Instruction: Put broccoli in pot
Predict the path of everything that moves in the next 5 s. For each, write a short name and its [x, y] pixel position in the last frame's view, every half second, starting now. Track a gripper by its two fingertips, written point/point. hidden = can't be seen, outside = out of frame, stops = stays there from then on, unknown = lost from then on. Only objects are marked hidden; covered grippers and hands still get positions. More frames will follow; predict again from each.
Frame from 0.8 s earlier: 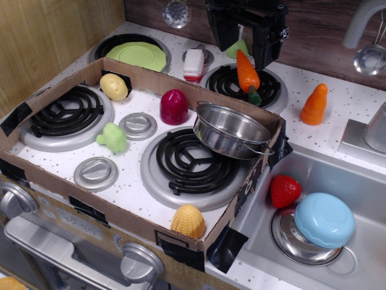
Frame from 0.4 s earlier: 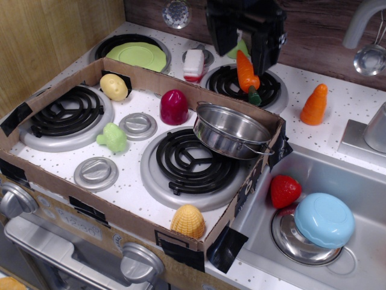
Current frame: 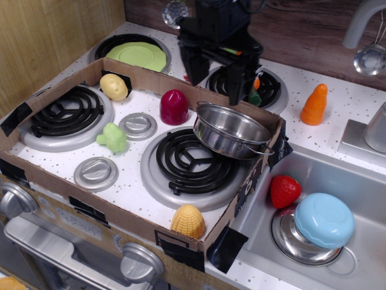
light green toy broccoli: [112, 138] [112, 138] [112, 138] [112, 138] [112, 138] [112, 138] [112, 138] [116, 139] [124, 139] [126, 129] [124, 97]
black robot gripper: [196, 83]/[235, 104] [164, 95]/[203, 115] [134, 106]/[173, 125] [123, 112]/[160, 132] [103, 116]/[140, 136] [79, 117]/[115, 136] [87, 125]/[122, 143] [103, 135]/[135, 150] [113, 138]/[141, 151] [116, 128]/[143, 141] [113, 95]/[143, 109]

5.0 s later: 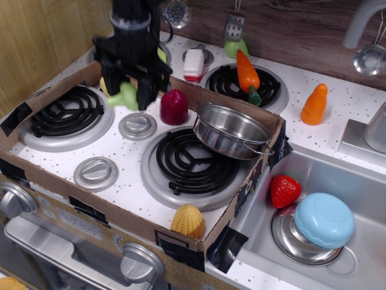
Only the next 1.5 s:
light green toy broccoli: [124, 97] [159, 59] [199, 75] [240, 103]
black robot gripper: [113, 95]/[143, 109] [146, 60]/[180, 73] [185, 76]/[220, 88] [226, 105]/[260, 113]

